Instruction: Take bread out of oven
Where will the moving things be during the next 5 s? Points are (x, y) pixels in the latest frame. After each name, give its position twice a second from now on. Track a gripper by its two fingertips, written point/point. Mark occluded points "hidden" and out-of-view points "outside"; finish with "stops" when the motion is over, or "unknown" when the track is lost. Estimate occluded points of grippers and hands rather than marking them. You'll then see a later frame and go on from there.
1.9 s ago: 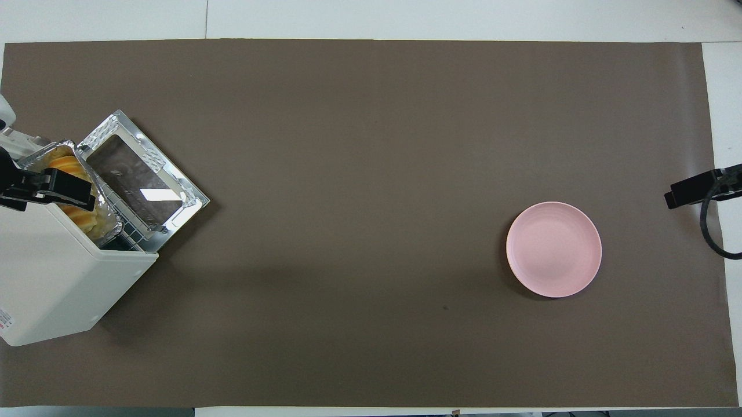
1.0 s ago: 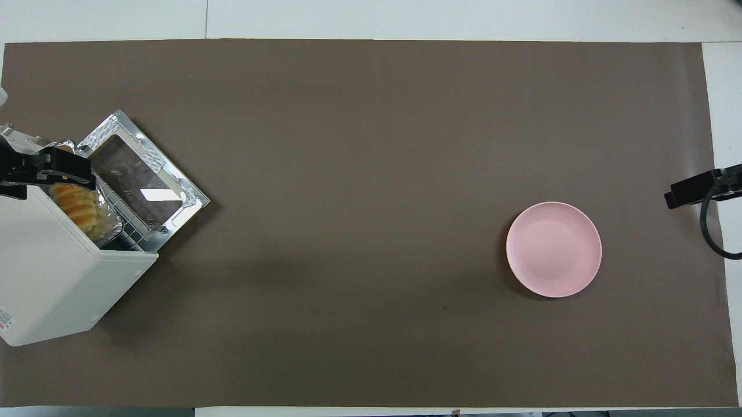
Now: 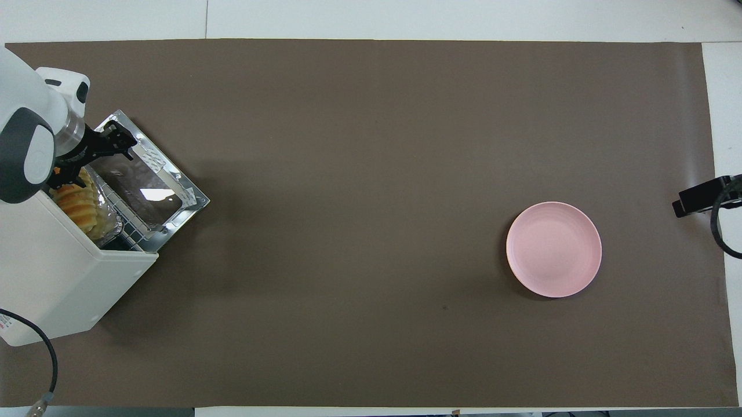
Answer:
foil tray: (72, 195) (77, 196) (108, 175) (214, 156) (313, 166) (334, 182) (328, 189) stops
golden bread roll: (74, 193) (78, 195) (109, 172) hidden hidden (339, 175) (333, 183) stops
robot's left gripper: (130, 163)/(86, 188) (132, 185)/(101, 202) (121, 186)/(120, 186) (281, 149)/(281, 149) (359, 189)/(358, 189) (366, 207)/(365, 207) (361, 207)/(347, 208) (290, 151)/(242, 164) (119, 183)/(54, 193) (88, 228)/(19, 228) (90, 231)/(24, 232)
robot's right gripper: outside/(681, 209) outside/(685, 209) outside/(687, 210) outside/(687, 211) outside/(688, 211) outside/(692, 211) outside/(689, 212) (707, 195)/(645, 202) (581, 191)/(524, 188) (475, 182)/(426, 172) (417, 171)/(375, 156)

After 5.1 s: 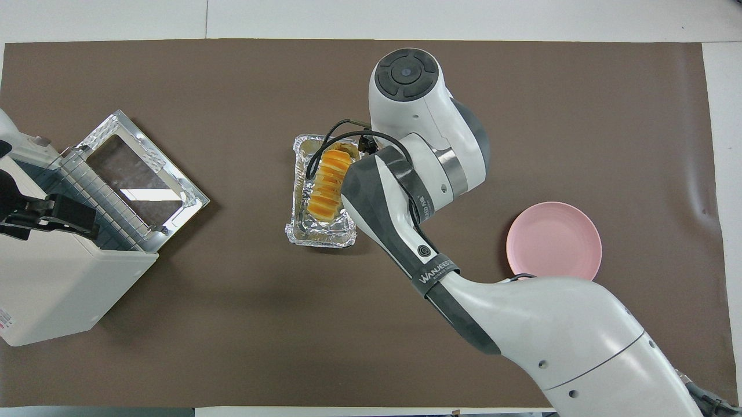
foil tray: (325, 191) (325, 191) (325, 191) (335, 187) (373, 163) (428, 138) (469, 130) (510, 123) stops
golden bread roll: (329, 185) (329, 185) (329, 185) (339, 181) (378, 158) (432, 133) (468, 126) (504, 119) stops
robot's right gripper: (413, 173)/(372, 157) (385, 191)/(345, 180) (375, 201)/(342, 197) (362, 198)/(359, 198) (397, 177)/(396, 176) (503, 127)/(502, 127) (549, 112)/(549, 112) (540, 123)/(539, 123) (571, 123)/(538, 130) (561, 114)/(518, 122) (529, 118)/(489, 129)

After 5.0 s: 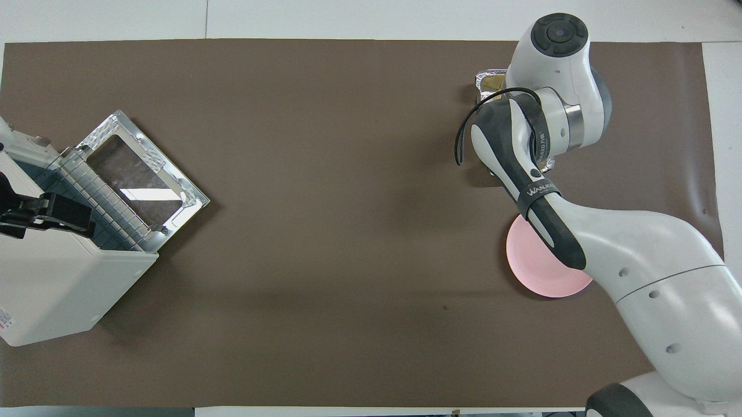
golden bread roll: (508, 119) (508, 119) (508, 119) (510, 126) (516, 135) (537, 160) (571, 242) (571, 268) stops
robot's right gripper: (529, 118)/(489, 129) (530, 112)/(490, 123) (525, 114)/(490, 122) (514, 122)/(504, 124) (517, 133)/(510, 135) (546, 181)/(539, 183) (575, 245)/(569, 247) (573, 264)/(567, 267) (580, 265)/(566, 271) (605, 253)/(566, 269) (630, 223)/(586, 241)

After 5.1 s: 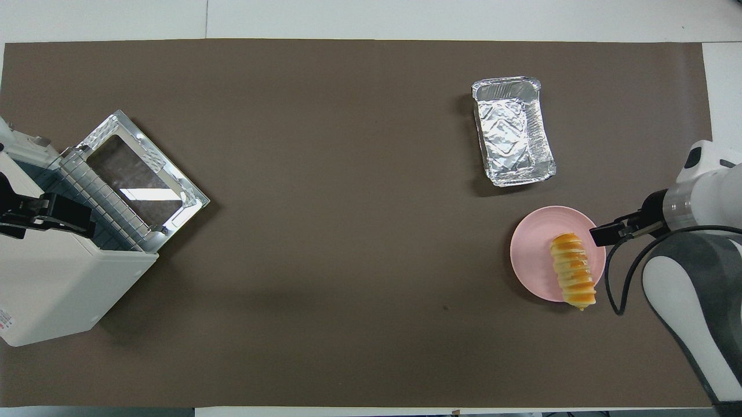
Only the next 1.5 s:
robot's right gripper: (638, 217)/(593, 235) (704, 212)/(649, 232) outside/(709, 240) outside/(699, 219)

